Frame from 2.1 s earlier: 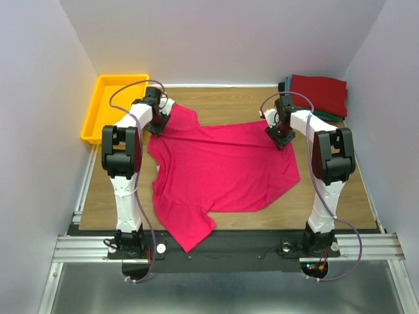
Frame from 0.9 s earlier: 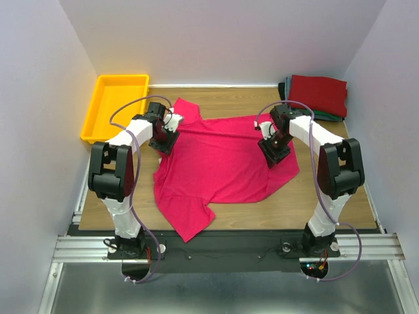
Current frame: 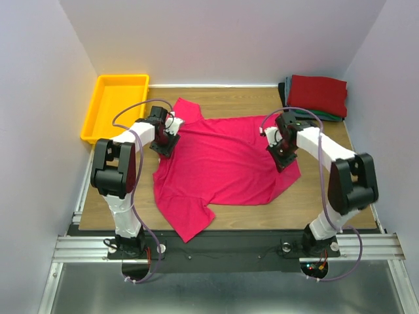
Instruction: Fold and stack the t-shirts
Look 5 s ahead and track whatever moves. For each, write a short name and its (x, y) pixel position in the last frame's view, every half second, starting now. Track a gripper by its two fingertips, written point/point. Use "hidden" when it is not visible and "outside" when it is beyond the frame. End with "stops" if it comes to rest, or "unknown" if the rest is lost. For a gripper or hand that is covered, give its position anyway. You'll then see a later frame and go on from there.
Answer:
pink t-shirt: (216, 164) (218, 165) (221, 166) (221, 166) (219, 170) (221, 175) (221, 177) (221, 186) stops
robot's left gripper: (162, 153)/(169, 157) (162, 153)/(169, 157) (160, 149)/(168, 156) (162, 164)/(165, 168) (147, 179)/(149, 181) (153, 156)/(158, 160) (153, 163)/(157, 166) (151, 167)/(157, 173) (166, 116)/(174, 120) (171, 123)/(177, 125) (167, 125)/(167, 125)
robot's right gripper: (279, 171)/(279, 171) (305, 195)/(305, 195) (296, 178)/(307, 168) (281, 174)/(286, 170) (289, 184)/(294, 180) (285, 167)/(293, 160) (287, 173)/(292, 169) (288, 178)/(293, 172) (271, 148)/(277, 144) (272, 151)/(278, 147) (275, 153)/(281, 149)

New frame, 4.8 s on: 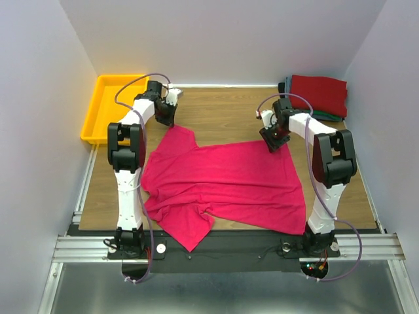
pink t-shirt: (221, 186) (221, 184) (221, 184) (221, 184) (222, 166) (223, 161) (223, 159) (225, 170) stops
robot's left gripper: (173, 126)/(173, 126) (167, 122)/(167, 122) (170, 123)/(170, 123) (169, 123)/(169, 123) (169, 93)/(169, 93) (170, 84)/(170, 84) (161, 94)/(161, 94) (174, 146)/(174, 146) (171, 158)/(171, 158) (169, 160)/(174, 166) (187, 143)/(193, 149)
robot's right gripper: (273, 152)/(279, 148) (279, 145)/(288, 140) (282, 138)/(290, 134) (284, 137)/(284, 137) (289, 114)/(289, 114) (290, 107)/(290, 107) (292, 109)/(292, 109) (293, 124)/(293, 124) (294, 134)/(294, 134) (292, 149)/(299, 140) (289, 134)/(294, 131)

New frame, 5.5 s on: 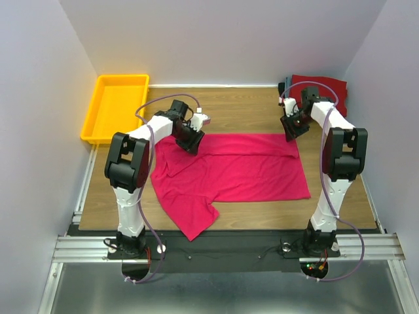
pink t-shirt: (225, 173) (225, 173) (224, 173) (224, 173) (224, 173) (224, 170) (224, 158) stops
robot's left gripper: (191, 149)/(197, 154) (203, 166)/(204, 168) (186, 140)/(191, 146) (161, 121)/(169, 125) (161, 134)/(168, 137) (162, 133)/(162, 133) (160, 115)/(160, 115) (156, 111)/(162, 113) (164, 162)/(165, 162) (159, 170)/(160, 172) (157, 162)/(162, 172)
robot's right gripper: (288, 141)/(293, 138) (289, 141)/(294, 138) (289, 132)/(295, 129) (285, 130)/(292, 126) (288, 136)/(295, 133) (293, 138)/(293, 138) (297, 118)/(297, 118) (293, 120)/(304, 115) (294, 159)/(297, 157) (298, 168)/(302, 166) (302, 165)/(308, 158)

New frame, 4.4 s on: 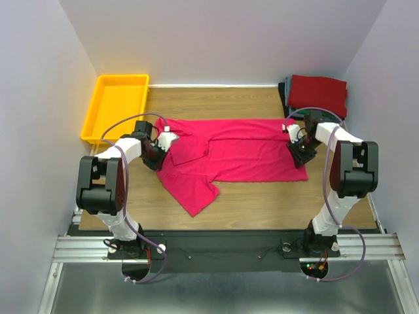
pink t-shirt: (224, 154) (223, 156) (223, 156) (223, 156) (224, 156) (225, 157) (225, 161) (223, 164) (225, 160) (226, 155) (227, 153)
robot's left gripper: (160, 169)/(160, 169) (156, 162)/(162, 170) (164, 180)/(167, 191) (166, 184)/(167, 191) (164, 192)/(164, 192) (169, 186)/(170, 197) (173, 194)/(173, 194) (165, 194)/(165, 194) (165, 165)/(165, 165) (168, 155)/(168, 155) (167, 148)/(167, 148)
robot's right gripper: (297, 168)/(300, 166) (302, 162)/(308, 155) (299, 184)/(302, 176) (302, 181)/(302, 180) (305, 178)/(305, 178) (305, 183)/(305, 183) (306, 184)/(306, 184) (311, 186)/(311, 186) (309, 164)/(309, 164) (301, 155)/(301, 155) (300, 152)/(300, 152)

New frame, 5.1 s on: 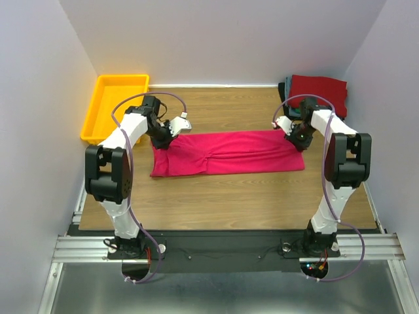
pink t-shirt: (227, 153) (227, 152) (227, 152) (227, 152) (226, 157) (227, 166) stops
robot's left gripper: (167, 148)/(167, 148) (159, 144)/(163, 150) (147, 160)/(155, 168) (150, 167)/(158, 172) (153, 176)/(153, 176) (145, 187)/(148, 190) (155, 166)/(160, 177) (168, 183)/(172, 192) (165, 181)/(170, 189) stops
robot's right gripper: (299, 151)/(299, 151) (295, 154)/(303, 144) (300, 158)/(309, 154) (299, 167)/(307, 165) (304, 170)/(304, 170) (310, 186)/(313, 185) (305, 163)/(310, 161) (257, 169)/(262, 167) (207, 183)/(213, 182) (201, 186)/(207, 186) (200, 185)/(200, 185)

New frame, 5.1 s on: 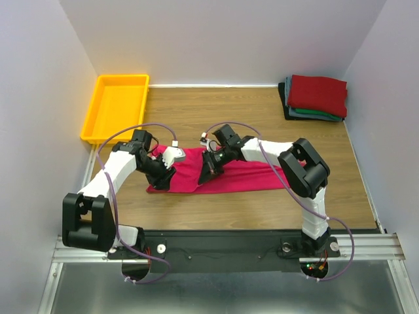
robot's left gripper: (166, 181)/(170, 189) (172, 166)/(176, 179) (184, 173)/(185, 182) (183, 181)/(182, 191) (185, 179)/(185, 179) (186, 179)/(184, 185) (187, 183)/(186, 185) (183, 147)/(183, 147) (187, 141)/(187, 141) (189, 145)/(189, 145) (189, 173)/(189, 178)
robot's right gripper: (199, 183)/(199, 183) (205, 164)/(205, 164) (205, 166)/(205, 166) (205, 165)/(205, 165) (206, 165)/(206, 165) (207, 164)/(207, 164) (207, 165)/(207, 165) (209, 162)/(213, 167) (218, 157)/(224, 162) (233, 152)/(239, 157) (256, 141)/(262, 143)

